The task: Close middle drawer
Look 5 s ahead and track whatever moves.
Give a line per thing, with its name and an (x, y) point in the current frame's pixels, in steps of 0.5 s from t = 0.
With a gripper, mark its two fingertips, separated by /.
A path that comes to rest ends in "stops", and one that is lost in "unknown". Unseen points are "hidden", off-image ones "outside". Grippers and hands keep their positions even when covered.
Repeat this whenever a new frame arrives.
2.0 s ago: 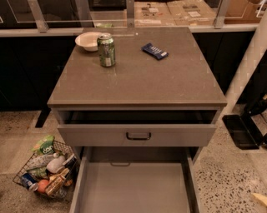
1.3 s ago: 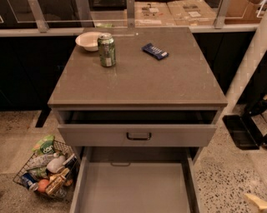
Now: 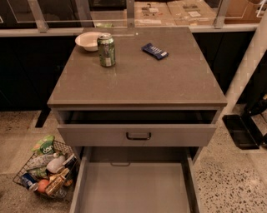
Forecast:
grey drawer with black handle: (136, 183) (136, 183) (136, 183) (136, 183) (136, 183) (136, 183) (136, 183) (136, 182) (136, 180) (136, 177) (136, 175)

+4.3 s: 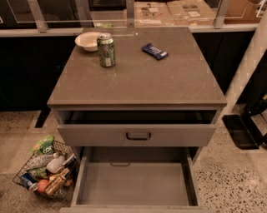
grey drawer with black handle: (136, 178) (136, 176) (136, 173) (136, 170) (137, 164) (137, 162) (136, 158) (136, 157) (136, 155) stops
robot gripper: outside outside outside (162, 204)/(166, 208) (168, 193)/(171, 198) (174, 184)/(176, 189) (175, 181)/(178, 185) (176, 175)/(178, 180) (175, 170)/(177, 174) stops

